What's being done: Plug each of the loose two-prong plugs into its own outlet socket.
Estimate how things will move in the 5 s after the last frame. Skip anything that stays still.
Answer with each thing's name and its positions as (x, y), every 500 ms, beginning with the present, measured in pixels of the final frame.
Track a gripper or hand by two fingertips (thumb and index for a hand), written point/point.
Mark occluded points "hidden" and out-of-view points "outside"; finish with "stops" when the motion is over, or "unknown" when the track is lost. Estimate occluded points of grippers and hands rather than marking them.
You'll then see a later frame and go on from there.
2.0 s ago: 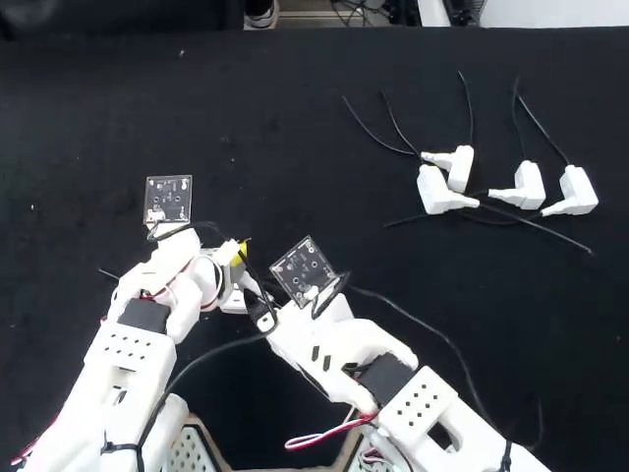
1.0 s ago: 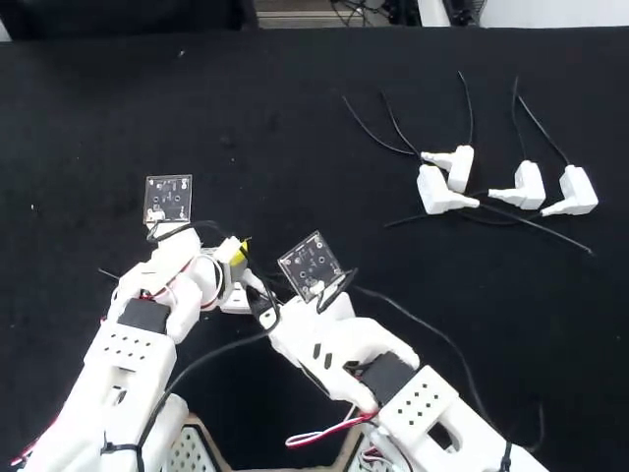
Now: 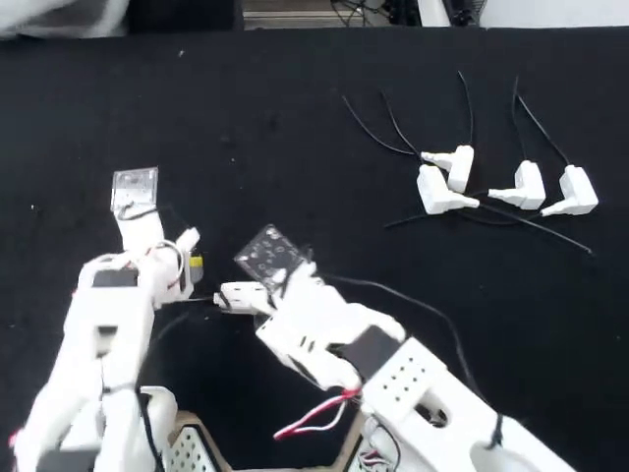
white outlet socket with black cord: (241, 297) (245, 295) (256, 289) stops
left gripper: (198, 274)/(174, 293) (208, 279)/(185, 293) (231, 295)/(207, 304) (212, 310)/(187, 316) (189, 322)/(163, 328) (186, 325)/(158, 332) (186, 325)/(158, 332) (179, 324)/(151, 332) stops
right gripper: (254, 298)/(268, 286) (258, 298)/(273, 286) (271, 290)/(286, 278) (277, 283)/(292, 272) (275, 271)/(289, 260) (267, 268)/(282, 259) (263, 265)/(279, 257) (261, 265)/(277, 256) (258, 271)/(274, 262) (261, 267)/(277, 258) (264, 259)/(280, 251)

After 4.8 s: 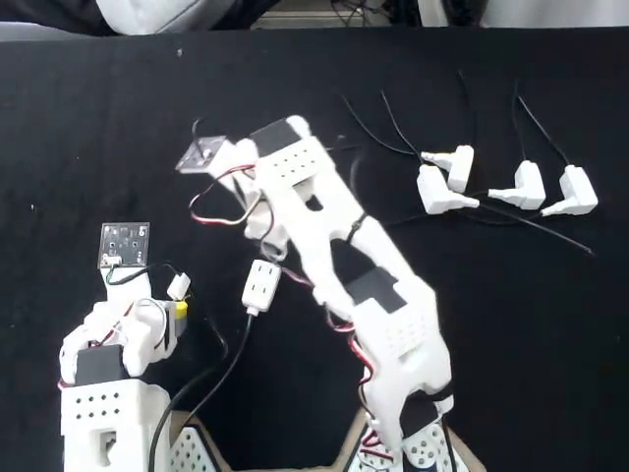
white outlet socket with black cord: (260, 286) (259, 290) (257, 293) (256, 295) (254, 298) (254, 298) (254, 297) (251, 294) stops
right gripper: (268, 257)/(284, 248) (258, 264)/(274, 255) (257, 270)/(272, 262) (255, 277)/(270, 268) (253, 284)/(268, 275) (255, 284)/(270, 275) (255, 276)/(270, 267) (251, 276)/(267, 267) stops

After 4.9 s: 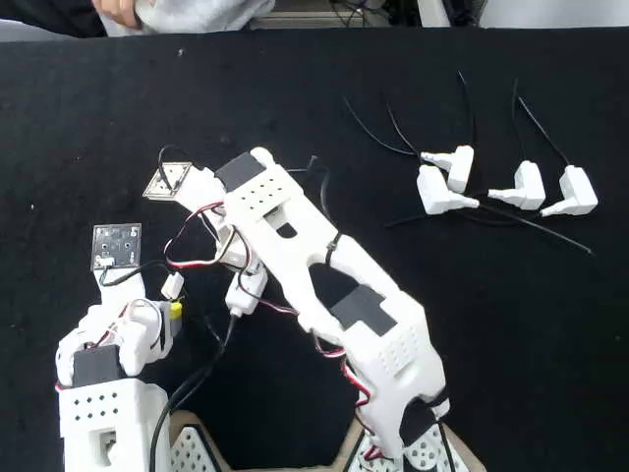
white outlet socket with black cord: (247, 290) (252, 293) (257, 295) (262, 298) (265, 296) stops
white two-prong plug with black cord: hidden hidden hidden (280, 274) (285, 271) (290, 267) (293, 264) hidden hidden (335, 269) (338, 271)
right gripper: (247, 276)/(262, 267) (254, 278)/(270, 268) (262, 279)/(277, 269) (269, 280)/(285, 270) (273, 277)/(289, 267) (277, 273)/(293, 263) (288, 265)/(304, 255) (318, 254)/(333, 245) (321, 270)/(336, 260) (325, 274)/(339, 264) (328, 276)/(343, 266)
human hand: (152, 3)/(135, 26) (143, 6)/(128, 22) (134, 9)/(122, 18) (125, 12)/(115, 14) (127, 8)/(116, 11) stops

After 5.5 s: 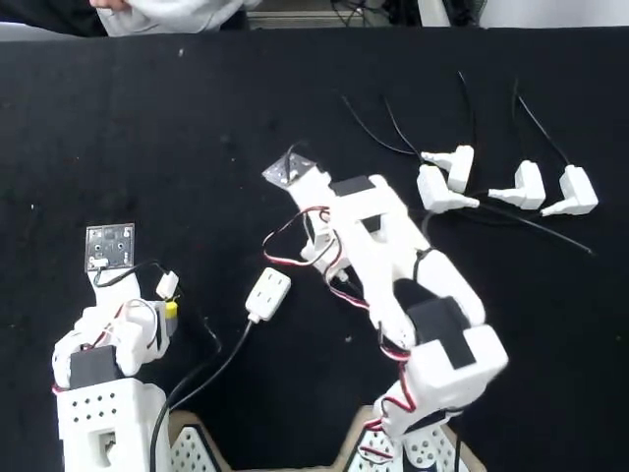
white two-prong plug with black cord: (341, 273) hidden hidden hidden hidden (271, 250) (254, 266) (248, 274) (246, 279) (251, 286) (251, 290)
left gripper: (170, 325)/(143, 334) (170, 325)/(143, 334) (170, 325)/(143, 334) (170, 325)/(143, 334) (170, 325)/(143, 334) (179, 318)/(150, 326) (195, 256)/(154, 271) (213, 233)/(167, 245) (231, 222)/(182, 228) (237, 234)/(190, 236) (237, 234)/(190, 236)
right gripper: (331, 278)/(346, 268) (329, 277)/(344, 267) (328, 278)/(343, 268) (331, 282)/(345, 272) (335, 280)/(350, 270) (282, 264)/(296, 252) (251, 275)/(265, 262) (245, 283)/(258, 270) (242, 289)/(255, 275) (244, 297)/(258, 282) (245, 301)/(259, 285)

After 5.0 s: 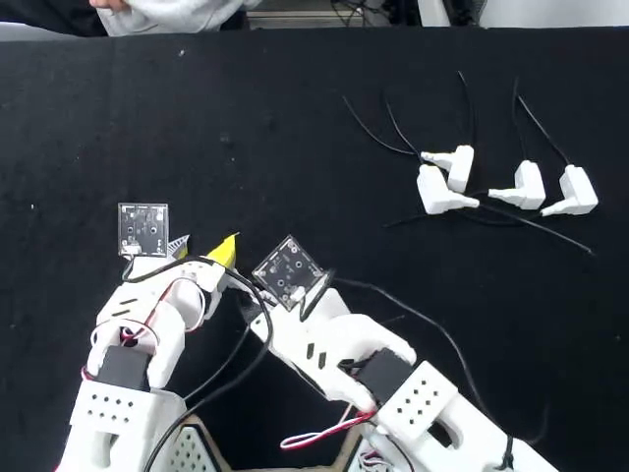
white two-prong plug with black cord: (251, 290) (250, 291) (249, 291) (249, 292) (249, 294) (250, 297) (254, 300) (272, 283) (280, 273) (285, 265) (291, 265)
left gripper: (237, 234)/(190, 236) (236, 237)/(189, 239) (236, 240)/(188, 242) (236, 242)/(188, 243) (236, 243)/(188, 245) (238, 249)/(191, 250) (237, 252)/(190, 254) (203, 272)/(166, 282) (194, 287)/(162, 299) (193, 300)/(163, 311) (193, 300)/(163, 311)
right gripper: (245, 301)/(259, 285) (245, 302)/(259, 286) (244, 302)/(259, 286) (244, 302)/(258, 286) (244, 303)/(258, 288) (245, 306)/(260, 291) (249, 308)/(264, 294) (271, 293)/(284, 278) (275, 282)/(289, 269) (273, 273)/(289, 263) (279, 270)/(295, 261)

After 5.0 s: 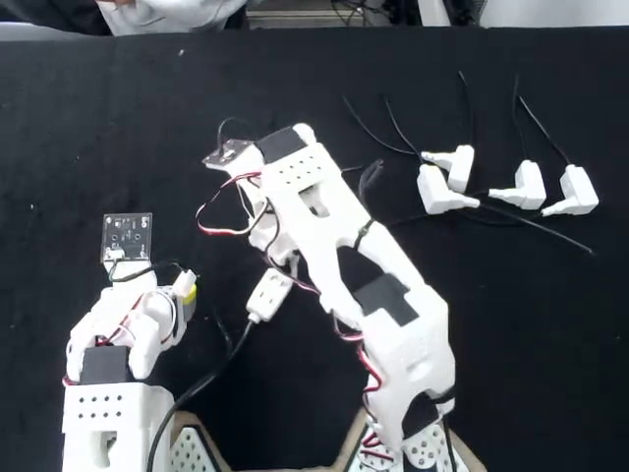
white two-prong plug with black cord: (291, 265) (282, 269) (281, 270) (281, 270) (283, 267) (279, 270) (275, 275) (273, 275) (273, 275) (271, 278) (268, 283)
left gripper: (193, 300)/(163, 311) (192, 300)/(162, 311) (192, 300)/(162, 311) (192, 300)/(162, 311) (192, 300)/(162, 311) (181, 299)/(151, 311) (170, 298)/(141, 312) (170, 298)/(140, 312) (167, 298)/(138, 312) (153, 296)/(125, 313) (139, 294)/(111, 314)
right gripper: (279, 270)/(295, 261) (270, 274)/(286, 265) (269, 275)/(285, 265) (270, 275)/(285, 265) (272, 272)/(287, 262) (268, 276)/(284, 265) (263, 282)/(279, 270) (261, 279)/(278, 268) (253, 261)/(274, 257) (260, 270)/(276, 263) (258, 293)/(275, 280)
human hand: (135, 1)/(122, 3) (120, 5)/(108, 7) (113, 12)/(102, 14) (117, 10)/(106, 12) stops

